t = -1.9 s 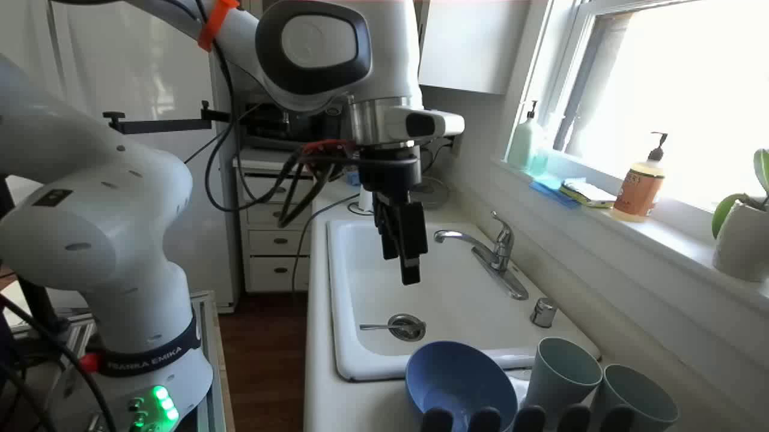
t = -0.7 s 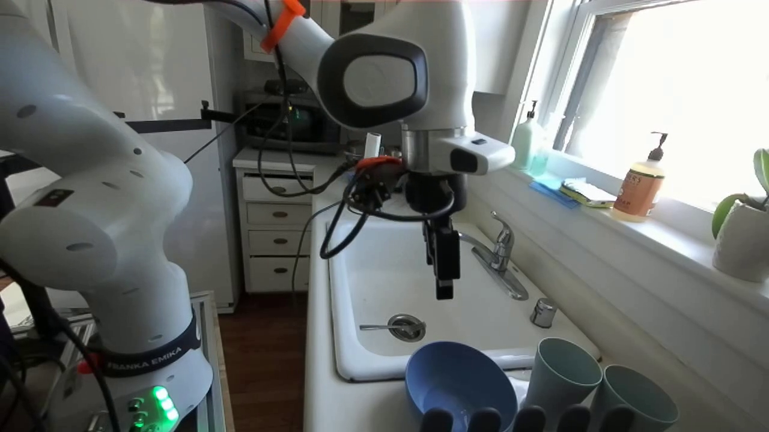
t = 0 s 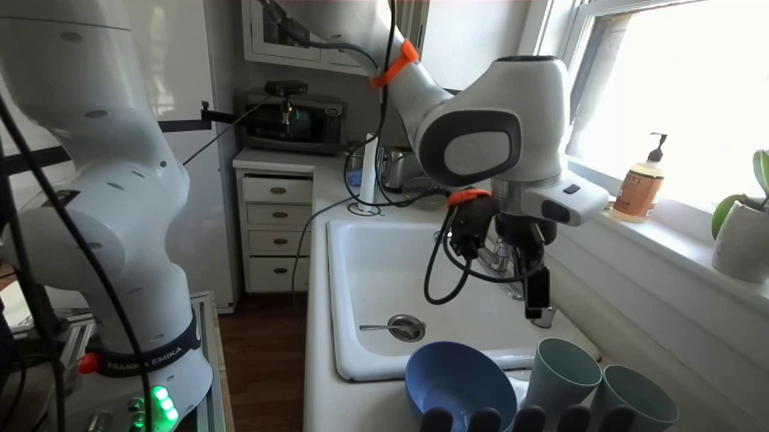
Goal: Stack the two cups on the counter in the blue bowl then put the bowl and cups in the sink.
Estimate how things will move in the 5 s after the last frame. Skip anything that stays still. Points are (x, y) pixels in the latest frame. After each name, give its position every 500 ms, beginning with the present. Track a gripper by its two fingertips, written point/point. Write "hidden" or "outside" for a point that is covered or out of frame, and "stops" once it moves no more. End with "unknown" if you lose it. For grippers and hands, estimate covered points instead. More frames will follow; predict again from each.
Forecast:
pale green cup: (559, 383) (559, 383) (559, 383) (559, 383) (559, 382) (564, 373) (576, 346) (608, 310) (651, 310) (660, 356) (661, 382)
gripper: (532, 315)/(521, 278) (539, 322)/(529, 286) (568, 347)/(559, 309) (568, 368)/(564, 343) (563, 360)/(563, 355) (567, 352)/(567, 350) (577, 328)/(577, 327) (609, 279)/(608, 277) (652, 279)/(651, 278) (659, 327)/(659, 325) (657, 357)/(657, 356)

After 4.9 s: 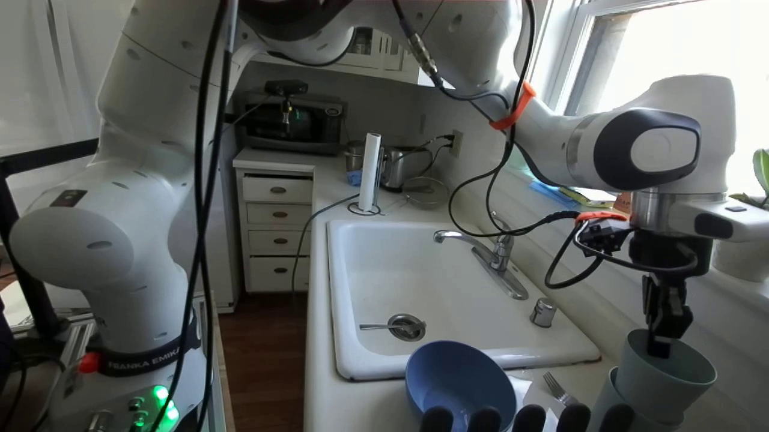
pale green cup: (662, 379) (655, 397) (648, 414) (643, 409) (651, 396) (631, 339) (562, 334) (481, 344) (467, 382) (472, 382) (454, 371)
pale green cup: (634, 409) (639, 414) (644, 419) (640, 414) (648, 400) (629, 344) (559, 339) (479, 349) (465, 385) (469, 385) (453, 376)
gripper: (658, 354)/(657, 352) (648, 379)/(645, 371) (637, 398)/(632, 383) (634, 388)/(633, 386) (644, 376)/(643, 374) (636, 311)/(635, 309) (550, 284)/(549, 283) (486, 314)/(486, 312) (469, 353)/(468, 350) (473, 358)/(469, 347) (480, 351)/(469, 323)

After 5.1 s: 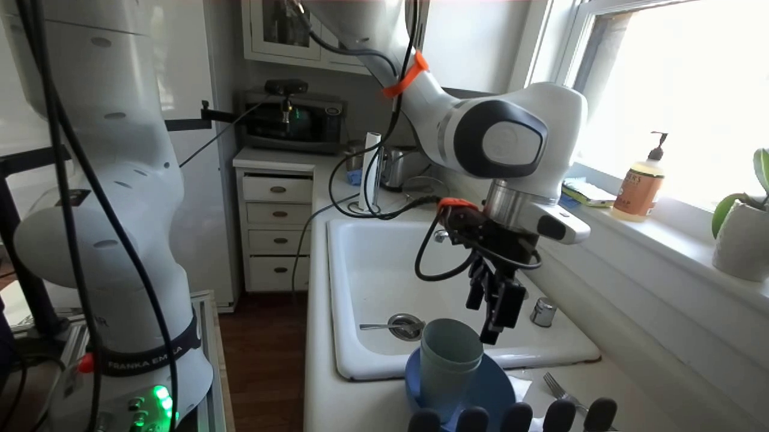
pale green cup: (449, 368) (450, 368) (450, 368) (451, 368) (451, 368) (452, 369) (468, 376) (478, 376) (481, 368) (482, 360) (466, 337)
pale green cup: (448, 373) (449, 373) (449, 373) (449, 373) (449, 373) (450, 374) (466, 380) (476, 379) (478, 372) (480, 363) (464, 340)
blue bowl: (460, 389) (460, 389) (460, 389) (460, 389) (460, 389) (461, 389) (468, 389) (473, 386) (476, 380) (477, 373) (462, 352)
gripper: (487, 343)/(473, 312) (503, 311)/(498, 282) (505, 338)/(516, 311) (504, 373)/(519, 348) (497, 385)/(513, 363) (492, 389)/(505, 374) (497, 387)/(501, 384) (494, 377)/(495, 376) (501, 371)/(502, 370) (501, 362)/(502, 361) (501, 342)/(503, 341)

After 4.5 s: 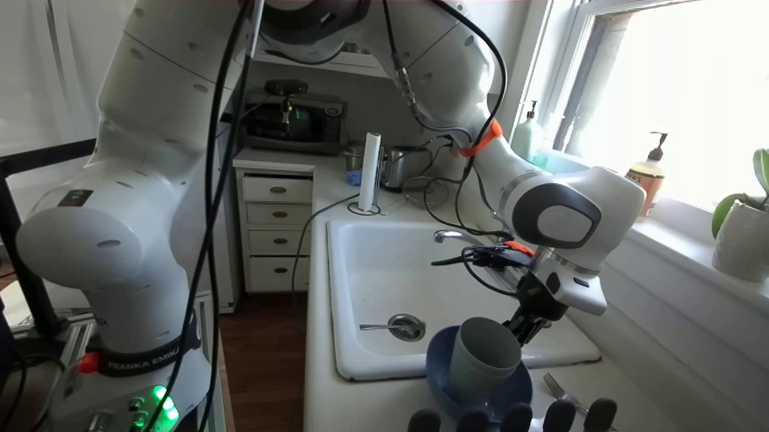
pale green cup: (483, 361) (467, 338) (452, 315) (437, 294) (425, 293) (423, 300) (420, 303) (419, 302) (418, 298) (417, 294) (419, 291)
pale green cup: (481, 365) (465, 342) (450, 319) (435, 298) (423, 297) (422, 304) (419, 307) (418, 306) (417, 301) (416, 297) (418, 294)
blue bowl: (478, 374) (463, 353) (448, 332) (433, 312) (420, 310) (418, 316) (414, 318) (412, 315) (411, 311) (410, 307) (412, 303)
gripper: (501, 362)/(502, 362) (501, 344)/(503, 343) (487, 313)/(488, 313) (451, 299)/(452, 299) (434, 297)/(435, 296) (431, 301)/(432, 301) (426, 303)/(427, 303) (422, 301)/(422, 300) (419, 298)/(419, 298) (414, 290)/(415, 290) (413, 282)/(413, 282)

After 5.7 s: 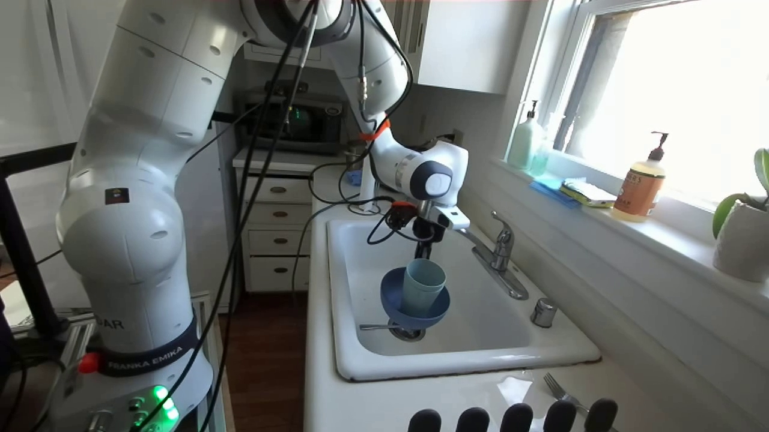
pale green cup: (422, 287) (424, 298) (426, 309) (426, 319) (418, 323) (414, 328) (415, 335) stops
pale green cup: (421, 289) (423, 300) (425, 311) (425, 321) (417, 326) (413, 331) (414, 338) stops
blue bowl: (415, 298) (415, 307) (415, 316) (414, 324) (406, 329) (401, 334) (402, 340) (404, 347) stops
gripper: (415, 280)/(415, 280) (417, 294)/(417, 294) (408, 303)/(408, 302) (408, 303)/(407, 302) (394, 309)/(394, 308) (392, 314)/(391, 313) (392, 321)/(391, 320) (393, 328)/(393, 327) (397, 332)/(395, 329) (402, 336)/(395, 321) (401, 327)/(391, 305)

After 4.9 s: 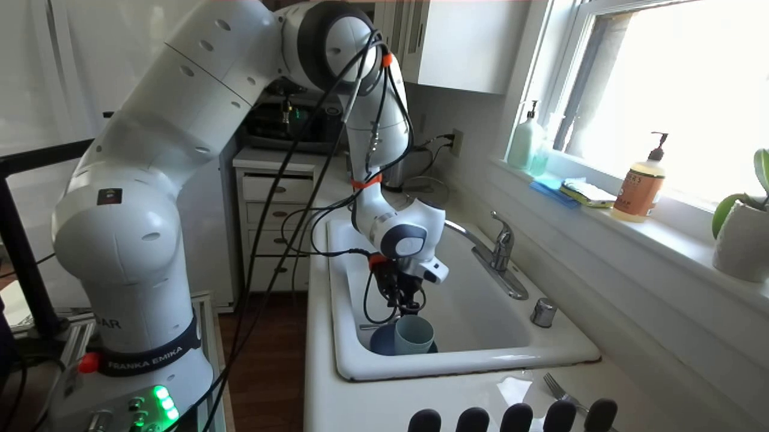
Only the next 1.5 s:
gripper: (401, 329)/(391, 307) (406, 314)/(396, 292) (406, 290)/(395, 269) (416, 269)/(400, 249)

